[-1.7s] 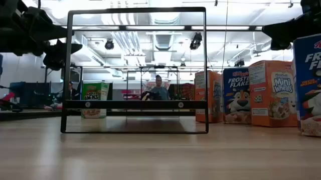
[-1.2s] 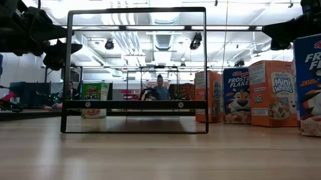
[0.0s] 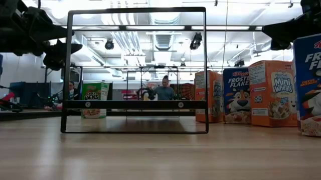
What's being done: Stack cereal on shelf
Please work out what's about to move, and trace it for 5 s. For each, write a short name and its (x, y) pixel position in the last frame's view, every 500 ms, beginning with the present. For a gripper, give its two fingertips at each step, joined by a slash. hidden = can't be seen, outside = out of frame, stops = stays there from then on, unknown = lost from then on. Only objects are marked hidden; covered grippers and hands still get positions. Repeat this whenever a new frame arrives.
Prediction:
blue Frosted Flakes box: (0, 80) (0, 80) (0, 80) (0, 80) (0, 80) (0, 80) (0, 80) (0, 80) (0, 80) (0, 80) (0, 67)
robot's left gripper: (82, 47)/(74, 36) (82, 42)/(75, 29) (77, 10)/outside (74, 5)/outside (90, 17)/(86, 0) (87, 28)/(91, 12) (1, 27)/(15, 19) outside outside outside outside
robot's right gripper: (263, 38)/(263, 38) (263, 30)/(263, 31) (263, 10)/(263, 10) outside outside outside outside stops

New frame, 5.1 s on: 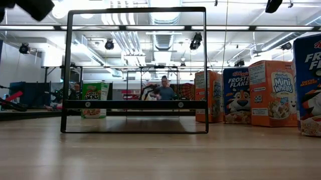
blue Frosted Flakes box: (0, 65) (52, 40) (103, 14) (126, 36) (147, 53) (159, 55) (154, 73) (155, 80) stops
robot's left gripper: outside (29, 8)/outside outside (137, 12)/(130, 12) (143, 35)/(133, 35) (159, 40)/(148, 42) (153, 61)/(142, 63) (157, 58)/(145, 61) (150, 45)/(141, 46) (131, 47)/(131, 47) (140, 73)/(140, 73)

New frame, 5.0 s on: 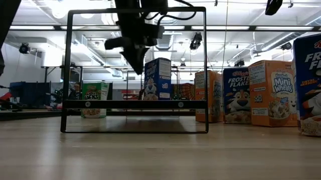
blue Frosted Flakes box: (157, 80) (161, 81) (164, 81) (165, 81) (169, 81) (175, 81) stops
robot's left gripper: (140, 73)/(140, 73) (148, 73)/(148, 73) (151, 72)/(151, 72) (153, 77)/(153, 77) (154, 80)/(154, 80) (162, 80)/(162, 80) (163, 79)/(163, 79) (166, 78)/(166, 78) (158, 67)/(158, 67) (175, 65)/(175, 65) (175, 66)/(175, 66)

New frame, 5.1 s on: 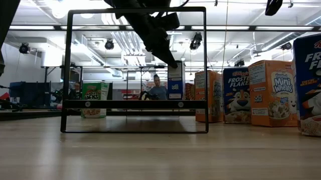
robot's left gripper: (175, 66)/(175, 66) (167, 46)/(167, 46) (150, 27)/(150, 27) (142, 29)/(142, 29) (137, 47)/(137, 47) (135, 51)/(135, 51) (133, 54)/(133, 54) stops
robot's right gripper: outside outside (224, 24)/(224, 24) (211, 60)/(211, 60) (200, 65)/(200, 65) (186, 72)/(186, 72) (179, 80)/(179, 80) (185, 68)/(185, 68) (178, 68)/(178, 69) (173, 75)/(173, 75) (172, 74)/(172, 74)

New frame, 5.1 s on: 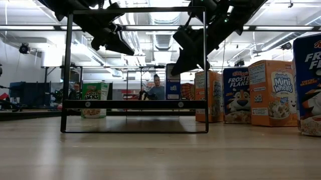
robot's right gripper: (172, 73)/(172, 73) (172, 73)/(172, 73) (169, 80)/(169, 80) (168, 79)/(168, 79) (171, 81)/(172, 81) (174, 83)/(174, 83) (173, 75)/(173, 75) (183, 52)/(183, 52) (199, 50)/(199, 50) (201, 56)/(199, 58) (214, 64)/(202, 63)

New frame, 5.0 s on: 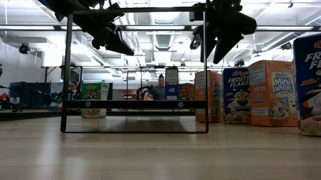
orange Mini Wheats box: (209, 96) (209, 96) (209, 96) (208, 90) (197, 74) (186, 75) (174, 75) (170, 75) (168, 77) stops
robot's left gripper: (133, 54)/(133, 54) (133, 54)/(133, 54) (133, 54)/(133, 54) (133, 54)/(133, 54) (133, 52)/(133, 52) (128, 45)/(128, 45) (127, 44)/(127, 44) (127, 44)/(127, 44) (128, 43)/(128, 43) (131, 30)/(131, 30) (133, 20)/(133, 20)
robot's right gripper: (214, 64)/(202, 63) (215, 75)/(203, 74) (214, 81)/(203, 81) (213, 80)/(206, 81) (189, 54)/(192, 58) (171, 54)/(179, 60) (168, 59)/(175, 64) (168, 60)/(176, 64) (162, 57)/(174, 64) (173, 40)/(180, 46) (185, 46)/(185, 47)

